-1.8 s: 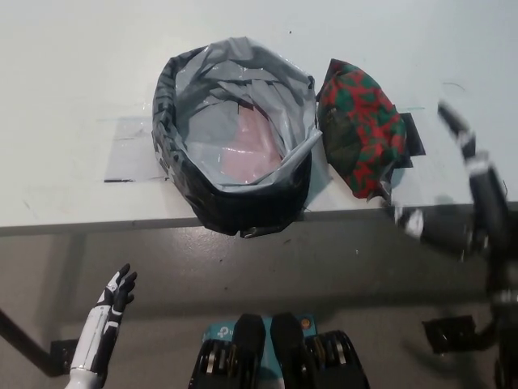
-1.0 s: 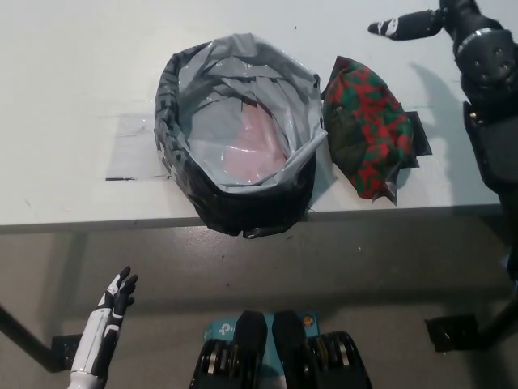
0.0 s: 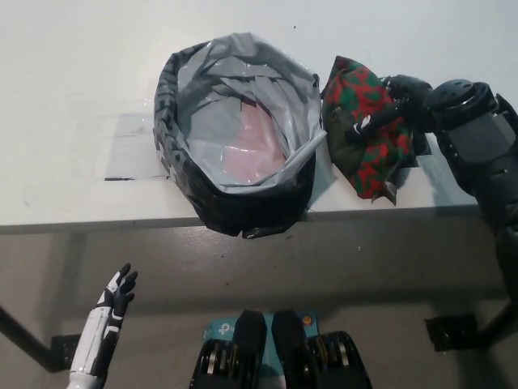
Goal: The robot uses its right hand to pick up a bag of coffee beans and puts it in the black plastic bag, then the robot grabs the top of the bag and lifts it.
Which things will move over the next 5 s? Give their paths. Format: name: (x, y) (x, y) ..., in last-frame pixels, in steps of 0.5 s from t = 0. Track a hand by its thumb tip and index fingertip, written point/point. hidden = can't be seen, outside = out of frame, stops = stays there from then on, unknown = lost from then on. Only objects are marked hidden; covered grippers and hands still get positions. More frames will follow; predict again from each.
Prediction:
red and green coffee bag: (367, 127) (362, 129) (368, 121) (375, 111) (391, 67) (405, 19) hidden hidden (223, 33) (246, 72) (246, 87)
left robot hand: (133, 296)/(129, 263) (133, 291)/(129, 259) (133, 288)/(129, 257) (134, 286)/(129, 255) (134, 288)/(129, 256) (133, 288)/(129, 257) (132, 288)/(128, 257) (133, 287)/(129, 256) (134, 286)/(129, 255) (134, 283)/(130, 252) (138, 278)/(134, 247)
right robot hand: (347, 135)/(380, 81) (346, 147)/(376, 97) (358, 129)/(390, 103) (371, 110)/(403, 105) (393, 70)/(415, 72) (409, 32)/(422, 34) outside outside (244, 24)/(264, 18) (269, 58)/(277, 46) (271, 65)/(266, 48)

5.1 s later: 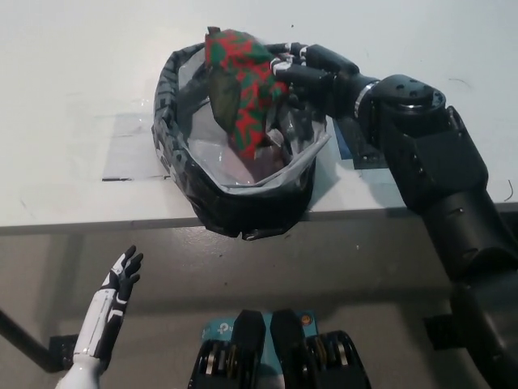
red and green coffee bag: (245, 89) (233, 120) (227, 132) stops
left robot hand: (138, 276)/(134, 246) (138, 272)/(136, 242) (138, 277)/(136, 246) (138, 278)/(136, 246) (138, 278)/(137, 246) (139, 277)/(137, 245) (139, 276)/(138, 245) (139, 275)/(138, 245) (141, 274)/(139, 243) (141, 273)/(139, 242) (141, 268)/(141, 237)
right robot hand: (270, 66)/(262, 48) (260, 91)/(261, 52) (257, 103)/(263, 49) (288, 37)/(315, 0) (311, 17)/(338, 0) (283, 53)/(307, 0) (275, 82)/(297, 8) (290, 101)/(308, 28) (285, 125)/(301, 59) (283, 141)/(302, 88) (296, 138)/(307, 101)

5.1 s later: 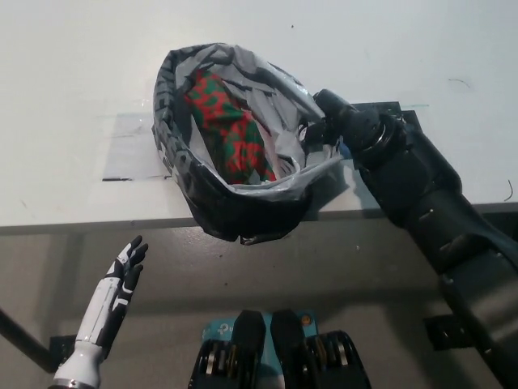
red and green coffee bag: (227, 132) (227, 132) (217, 130) (202, 137) (201, 88) hidden hidden (85, 154) (123, 131) hidden hidden
black plastic bag: (242, 143) (240, 134) (231, 112) (219, 97) (223, 65) (215, 39) (208, 47) (128, 92) (133, 98) (206, 71) (155, 75)
left robot hand: (142, 267)/(141, 236) (142, 261)/(142, 231) (142, 260)/(142, 231) (143, 261)/(143, 231) (144, 262)/(144, 233) (151, 264)/(152, 234) (176, 274)/(176, 240) (182, 288)/(180, 254) (185, 295)/(182, 260) (187, 294)/(183, 258) (191, 285)/(189, 250)
right robot hand: (299, 136)/(308, 103) (299, 97)/(316, 66) (251, 10)/(271, 0) (231, 0)/(247, 0) outside outside outside outside outside outside (168, 15)/(180, 0)

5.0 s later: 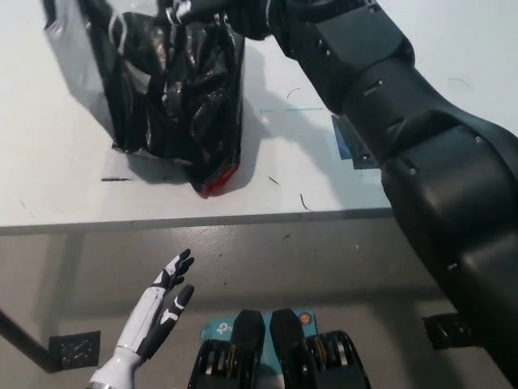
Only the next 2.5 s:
left robot hand: (191, 285)/(189, 250) (197, 283)/(193, 244) (192, 280)/(192, 245) (188, 268)/(188, 237) (187, 251)/(187, 221) (163, 257)/(164, 227)
right robot hand: (168, 15)/(180, 0) outside outside (362, 104)/(383, 32) (397, 214)/(424, 144) (389, 302)/(422, 226)

